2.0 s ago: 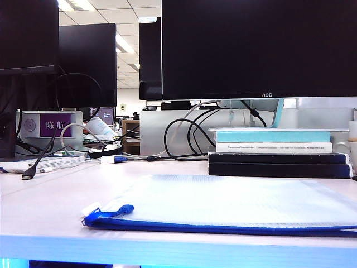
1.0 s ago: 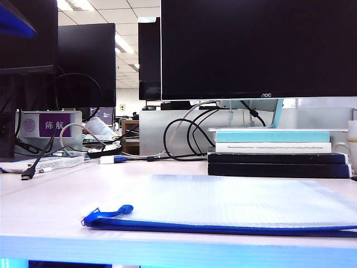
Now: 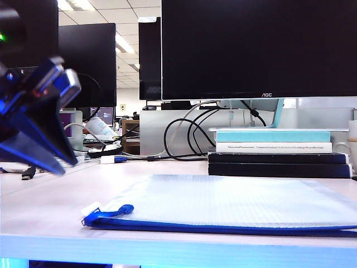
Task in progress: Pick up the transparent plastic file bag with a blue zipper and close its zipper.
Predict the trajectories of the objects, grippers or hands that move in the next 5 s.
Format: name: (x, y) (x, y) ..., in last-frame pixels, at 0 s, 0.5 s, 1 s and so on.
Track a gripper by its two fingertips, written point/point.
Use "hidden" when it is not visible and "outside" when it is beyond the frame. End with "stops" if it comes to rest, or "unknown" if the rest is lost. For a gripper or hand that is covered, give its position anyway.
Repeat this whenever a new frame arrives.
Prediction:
transparent file bag with blue zipper: (237, 203) (237, 203) (237, 203) (244, 202) (259, 199) (264, 185) (273, 175) (271, 169) (267, 159) (259, 164) (256, 161)
robot's left gripper: (73, 165)/(86, 155) (83, 195)/(98, 185) (96, 202)/(113, 194) (105, 217)/(134, 196) (144, 210)/(147, 208) (171, 152)/(172, 149) (224, 118)/(225, 115) (232, 115)/(234, 112) (200, 108)/(202, 106) (197, 106)/(198, 104) (202, 99)/(203, 97)
robot's right gripper: outside outside (351, 57)/outside (352, 57)/outside (351, 57)/outside (340, 41)/(353, 75) (320, 50)/(333, 108) (260, 98)/(282, 131) (234, 100)/(256, 130) (240, 116)/(261, 137) (234, 125)/(255, 137)

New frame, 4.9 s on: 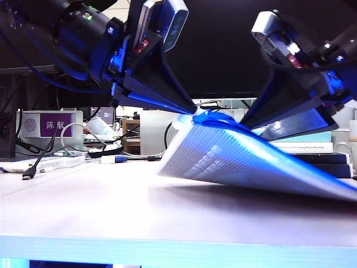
transparent file bag with blue zipper: (257, 162) (256, 161) (265, 168) (268, 188) (269, 191) (267, 196) (267, 202) (265, 204) stops
robot's left gripper: (201, 100)/(203, 98) (199, 94)/(200, 91) (194, 92)/(195, 89) (164, 124)/(166, 123) (168, 124)/(169, 123) (157, 132)/(158, 132) (156, 135)/(156, 135) (162, 116)/(161, 116) (167, 111)/(166, 111) (159, 117)/(159, 116) (164, 112)/(164, 112)
robot's right gripper: (236, 124)/(256, 137) (219, 126)/(240, 136) (191, 112)/(213, 120) (186, 112)/(211, 124) (185, 115)/(205, 118) (169, 117)/(188, 122) (166, 141)/(183, 141) (163, 151)/(175, 149) (161, 140)/(167, 139) (157, 144)/(170, 142) (154, 132)/(156, 132)

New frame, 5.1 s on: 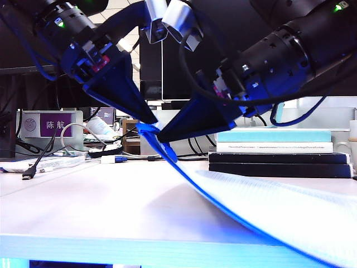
transparent file bag with blue zipper: (264, 204) (263, 209) (264, 213) (268, 189) (277, 149) (276, 118) (274, 103) (274, 103) (271, 108) (251, 101) (224, 102)
robot's left gripper: (165, 111)/(165, 111) (162, 108)/(162, 108) (132, 129)/(132, 130) (151, 84)/(147, 95) (174, 42)/(167, 51) (185, 21)/(177, 22) outside outside (194, 14)/(194, 13) outside (139, 20)/(140, 20)
robot's right gripper: (154, 132)/(155, 132) (159, 142)/(160, 142) (169, 136)/(170, 136) (183, 78)/(184, 78) (193, 15)/(194, 16) outside outside outside outside (253, 18)/(254, 19) (284, 47)/(285, 47)

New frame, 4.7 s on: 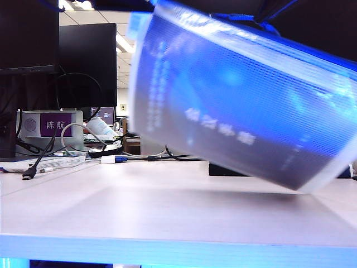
transparent file bag with blue zipper: (239, 97) (213, 105) (204, 126) (220, 168) (230, 198) stops
robot's left gripper: (157, 1)/(157, 1) (133, 26)/(134, 27) (125, 32)/(126, 33) (116, 56)/(124, 61) (96, 38)/(111, 31) (40, 26)/(63, 22) outside outside outside outside outside
robot's right gripper: (256, 20)/(257, 21) (310, 63)/(311, 63) outside (311, 65)/(344, 57) (303, 69)/(340, 73) outside outside outside outside outside outside

